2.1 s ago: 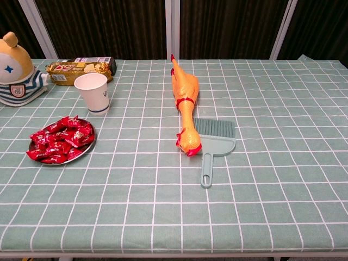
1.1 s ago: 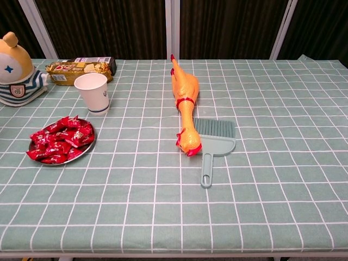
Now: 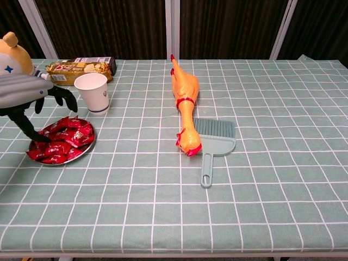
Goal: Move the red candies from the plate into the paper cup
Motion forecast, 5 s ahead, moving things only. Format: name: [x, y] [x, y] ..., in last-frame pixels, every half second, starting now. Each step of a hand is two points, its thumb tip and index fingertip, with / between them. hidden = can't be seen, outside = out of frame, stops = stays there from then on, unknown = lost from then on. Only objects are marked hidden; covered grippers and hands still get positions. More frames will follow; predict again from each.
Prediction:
red wrapped candy: [73, 123] [73, 123] [70, 125] [64, 127] [60, 106] [71, 73] [86, 57] hidden hidden hidden hidden
red wrapped candy: [59, 135] [59, 135] [57, 134] [53, 133] stops
red wrapped candy: [40, 137] [40, 137] [40, 137] [34, 144] [33, 146] [33, 146] [33, 146] [33, 146] [33, 146] [34, 145] [36, 142]
red wrapped candy: [56, 126] [56, 126] [53, 127] [43, 129] [40, 130] stops
red wrapped candy: [75, 138] [75, 138] [74, 139] [71, 137] stops
red wrapped candy: [58, 148] [59, 148] [65, 146] [63, 144] stops
five-fingered robot hand: [50, 141]/[76, 111] [55, 149]/[87, 119] [60, 147]/[82, 128] [65, 137]/[77, 128] [62, 117]/[72, 114] [74, 84]/[82, 85] [86, 67]/[93, 62] [71, 70]/[85, 46] [39, 123]/[62, 94] [38, 148]/[64, 121] [42, 150]/[64, 129]

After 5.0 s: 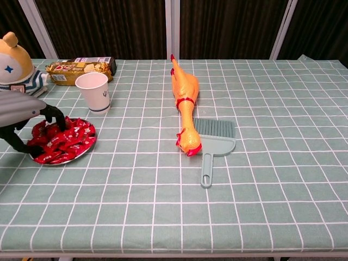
red wrapped candy: [53, 131] [50, 136] [52, 128] [72, 69] hidden hidden hidden hidden hidden hidden hidden
red wrapped candy: [36, 142] [32, 141] [25, 144] [23, 148] [23, 148] [23, 148] [23, 148] [23, 148] [23, 148] [25, 148] [28, 147]
red wrapped candy: [39, 129] [20, 138] [21, 138] [23, 138] [23, 138] [23, 138] [23, 138] [23, 138] [22, 138] [22, 138] [19, 139]
red wrapped candy: [62, 145] [61, 145] [63, 147] [62, 148] [62, 148] [62, 148] [62, 148] [62, 148] [62, 148] [65, 148] [70, 148]
five-fingered robot hand: [42, 150]/[64, 129] [46, 143]/[60, 132] [59, 132]/[63, 129] [79, 72]/[83, 69] [93, 67]/[99, 63] [93, 69]/[105, 63] [50, 91]/[70, 69] [10, 138]/[33, 113] [13, 155]/[31, 133] [19, 154]/[33, 139] [23, 153]/[35, 142]

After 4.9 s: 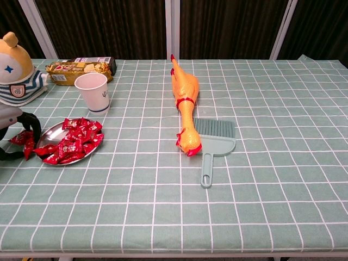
red wrapped candy: [29, 148] [27, 144] [23, 119] [55, 69] [85, 70] [92, 87] [92, 90] stops
red wrapped candy: [21, 138] [12, 143] [11, 144] [11, 144] [11, 144] [11, 144] [11, 144] [11, 144] [10, 145] [9, 147] [9, 142]
five-fingered robot hand: [23, 154]/[36, 142] [24, 148]/[30, 140] [22, 124]/[26, 116] [54, 75]/[58, 66] [81, 74]/[89, 66] [69, 71]/[84, 51] [9, 109]/[23, 85] [0, 149]/[10, 125] [1, 158]/[13, 137] [4, 158]/[12, 141] [7, 148]/[11, 136]

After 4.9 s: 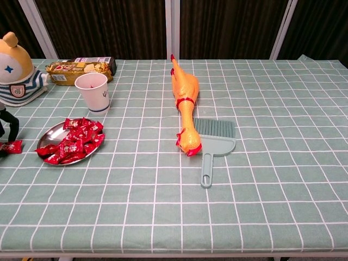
red wrapped candy: [9, 147] [10, 120] [62, 67] [89, 72] [92, 83] [94, 90] stops
red wrapped candy: [76, 135] [76, 135] [76, 135] [76, 135] [76, 135] [76, 135] [76, 135] [76, 135] [76, 135] [73, 135] [60, 105]
five-fingered robot hand: [7, 153]/[11, 142] [9, 125]/[9, 115] [61, 72]/[61, 61] [81, 76]/[86, 64] [56, 84]/[69, 60] [40, 117]/[61, 88] [57, 140]/[79, 119] [67, 141]/[83, 127] [72, 141]/[82, 130] [69, 139]/[77, 130] [57, 108]/[62, 100]

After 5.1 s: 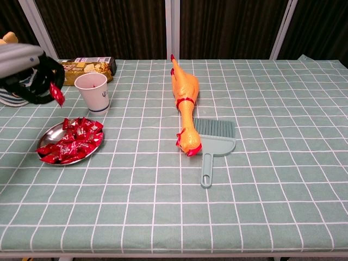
red wrapped candy: [57, 95] [83, 66] [91, 88] stops
red wrapped candy: [67, 150] [67, 150] [67, 150] [67, 150] [67, 150] [67, 150] [68, 150] [68, 150] [66, 119] [79, 80] [91, 69]
five-fingered robot hand: [53, 98]/[58, 90] [79, 63]/[80, 56] [83, 73]/[91, 67] [53, 71]/[66, 46] [36, 142]/[55, 122] [53, 158]/[70, 141] [59, 158]/[71, 141] [62, 158]/[71, 143] [62, 126]/[68, 113] [75, 87]/[80, 74] [84, 73]/[92, 62]

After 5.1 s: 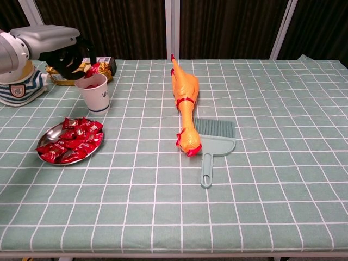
red wrapped candy: [92, 70] [98, 84] stops
five-fingered robot hand: [84, 74]/[94, 64] [62, 76]/[73, 55] [45, 125]/[55, 109] [64, 137]/[80, 120] [79, 136]/[96, 120] [80, 140]/[96, 126] [74, 139]/[86, 127] [69, 136]/[80, 123] [68, 137]/[77, 127] [69, 135]/[74, 129] [69, 133]/[73, 129]

